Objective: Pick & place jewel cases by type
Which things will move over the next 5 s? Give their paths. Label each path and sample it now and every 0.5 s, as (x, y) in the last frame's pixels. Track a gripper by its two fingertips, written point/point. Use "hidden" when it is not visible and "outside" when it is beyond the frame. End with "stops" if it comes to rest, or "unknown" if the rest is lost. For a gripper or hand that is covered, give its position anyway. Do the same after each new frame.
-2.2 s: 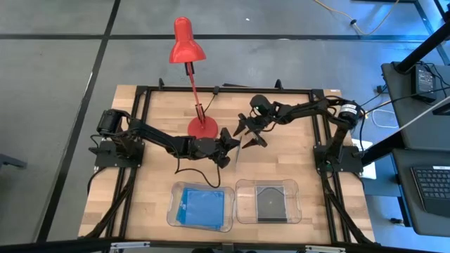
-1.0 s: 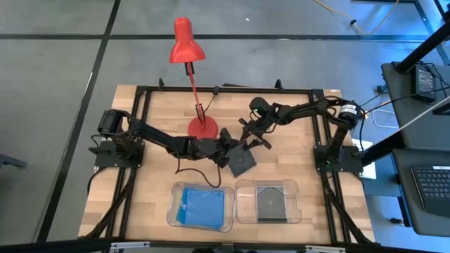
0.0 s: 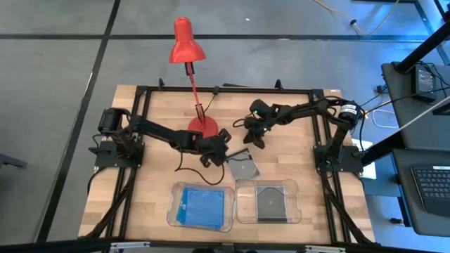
robot's left gripper: (229, 147)/(228, 149) (227, 155)/(226, 157) (227, 158)/(223, 162) (226, 160)/(218, 166) (226, 159)/(219, 165) (231, 162)/(224, 167) (235, 161)/(228, 166) (234, 162)/(229, 166) stops
robot's right gripper: (243, 143)/(243, 142) (250, 145)/(250, 144) (255, 156)/(255, 155) (256, 163)/(257, 162) (252, 166)/(252, 165) (246, 167)/(246, 166) (246, 173)/(247, 172) (239, 161)/(240, 159) (250, 151)/(250, 149) (254, 155)/(255, 148) (263, 164)/(264, 151)

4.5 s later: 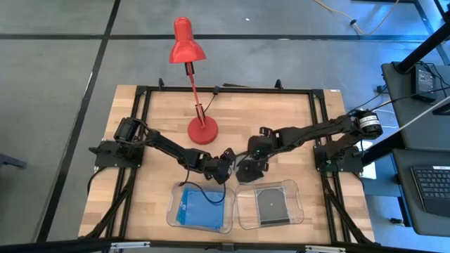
clear jewel case with black tray: (247, 169) (247, 168) (247, 167) (246, 167) (246, 167) (246, 167) (245, 167) (241, 165) (237, 162) (233, 159) (233, 158)
robot's right gripper: (254, 155)/(255, 148) (263, 164)/(264, 151) (259, 169)/(257, 156) (258, 167)/(256, 154) (258, 167)/(256, 155) (257, 168)/(256, 155) (256, 168)/(255, 155) (256, 168)/(254, 155) (248, 166)/(247, 153) (250, 167)/(249, 154) (252, 166)/(253, 153)

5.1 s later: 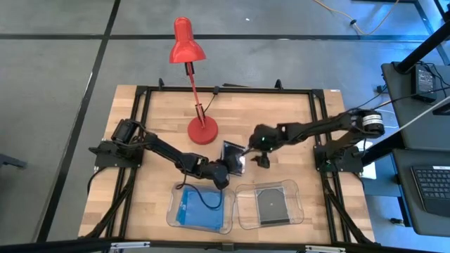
clear plastic bin: (201, 208) (200, 210) (200, 210) (200, 210) (200, 210) (200, 210) (200, 212) (199, 214) (198, 218) stops
stack of blue disc cases: (201, 209) (200, 211) (200, 211) (200, 211) (200, 211) (200, 211) (200, 212) (199, 214) (198, 218) stops
robot's left gripper: (235, 164)/(235, 164) (236, 166)/(236, 166) (239, 166)/(239, 166) (240, 165)/(240, 165) (240, 165)/(240, 165) (240, 166)/(239, 166) (239, 168)/(237, 168) (238, 169)/(234, 169) (234, 170)/(230, 171) (226, 170)/(221, 171) (221, 157)/(217, 161)
robot's right gripper: (251, 161)/(251, 149) (248, 144)/(247, 134) (244, 148)/(242, 140) (244, 151)/(242, 146) (245, 151)/(243, 148) (246, 152)/(244, 150) (247, 153)/(246, 152) (246, 153)/(246, 152) (246, 153)/(246, 152) (245, 152)/(245, 151) (240, 145)/(239, 144)

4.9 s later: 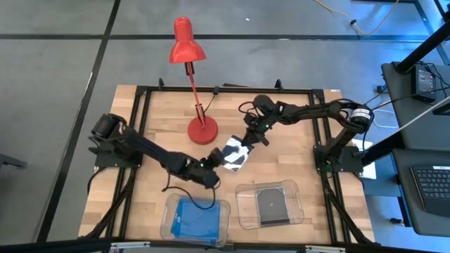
clear jewel case with black tray: (235, 153) (242, 154) (249, 154) (253, 160) (255, 170) (255, 175) (251, 174) stops
robot's left gripper: (224, 159)/(219, 162) (212, 149)/(210, 156) (209, 138)/(209, 144) (219, 149)/(218, 157) (229, 151)/(228, 159) (231, 150)/(229, 157) (241, 153)/(240, 161) (241, 157)/(239, 165) (239, 157)/(237, 165) (238, 163)/(236, 171) (238, 167)/(237, 169)
robot's right gripper: (241, 148)/(241, 147) (242, 136)/(242, 135) (252, 143)/(253, 142) (258, 162)/(259, 160) (266, 176)/(267, 173) (265, 176)/(266, 173) (259, 172)/(259, 170) (255, 174)/(255, 172) (252, 172)/(252, 170) stops

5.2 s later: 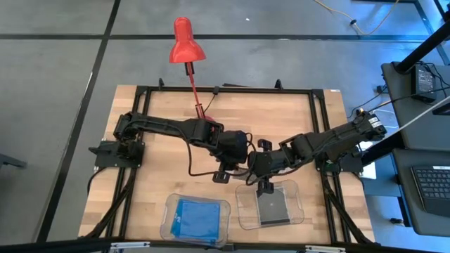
clear jewel case with black tray: (250, 174) (253, 169) (262, 151) (275, 147) (265, 145) (250, 143) (248, 151) stops
robot's left gripper: (238, 167)/(237, 168) (238, 165)/(238, 167) (243, 143)/(243, 145) (259, 146)/(259, 147) (243, 144)/(243, 145) (229, 144)/(229, 146) (228, 150)/(228, 152) stops
robot's right gripper: (251, 173)/(251, 170) (256, 159)/(256, 151) (271, 139)/(273, 131) (283, 138)/(284, 131) (294, 131)/(295, 124) (280, 136)/(281, 127) (263, 155)/(265, 139) (264, 169)/(262, 151) (261, 162)/(260, 147) (261, 156)/(260, 152) (261, 155)/(260, 153)

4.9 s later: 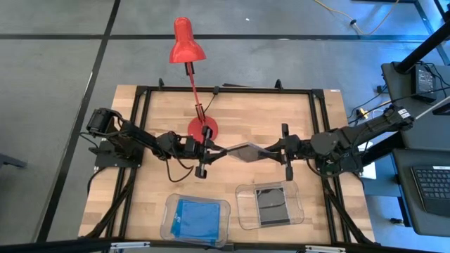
clear jewel case with black tray: (247, 152) (247, 154) (259, 162) (288, 202) (283, 206) (279, 204) (275, 202) stops
robot's left gripper: (227, 150)/(226, 153) (228, 150)/(227, 156) (225, 156)/(224, 161) (220, 158)/(219, 162) (220, 154)/(219, 159) stops
robot's right gripper: (261, 155)/(260, 153) (261, 155)/(261, 154) (271, 160)/(271, 158) (295, 191)/(294, 189) (288, 198)/(287, 197) (287, 189)/(285, 189) (289, 188)/(287, 187) (288, 187)/(286, 187) (286, 189)/(284, 189) (287, 193)/(284, 192) (288, 196)/(283, 195)

